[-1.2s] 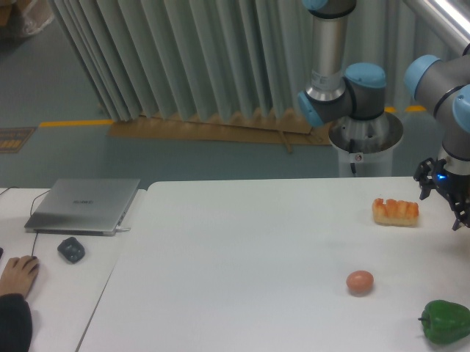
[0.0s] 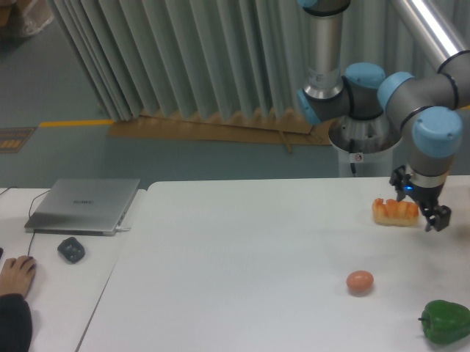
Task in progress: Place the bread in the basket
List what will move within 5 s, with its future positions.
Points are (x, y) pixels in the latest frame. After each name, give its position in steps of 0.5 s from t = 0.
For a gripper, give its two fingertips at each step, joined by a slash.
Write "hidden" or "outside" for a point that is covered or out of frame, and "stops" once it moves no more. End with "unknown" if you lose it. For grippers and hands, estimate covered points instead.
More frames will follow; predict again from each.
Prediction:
bread loaf: (395, 213) (395, 213) (395, 213) (395, 213) (395, 213) (395, 213) (396, 213) (397, 213) (401, 211) (406, 207) hidden
gripper: (425, 228)/(398, 200) (419, 225)/(396, 198) (416, 217)/(393, 190) (408, 215)/(388, 188) (407, 221)/(388, 193) (404, 227)/(385, 200) (402, 224)/(387, 202) (397, 218)/(390, 209) (400, 212)/(395, 205) (411, 210)/(405, 203) (451, 201)/(444, 194)

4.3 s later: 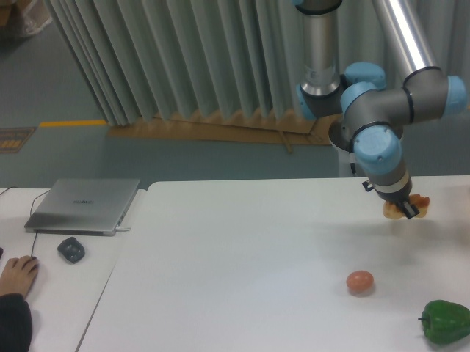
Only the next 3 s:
gripper: (405, 210)/(400, 202) (434, 206)/(428, 199) outside/(466, 182) outside outside outside outside

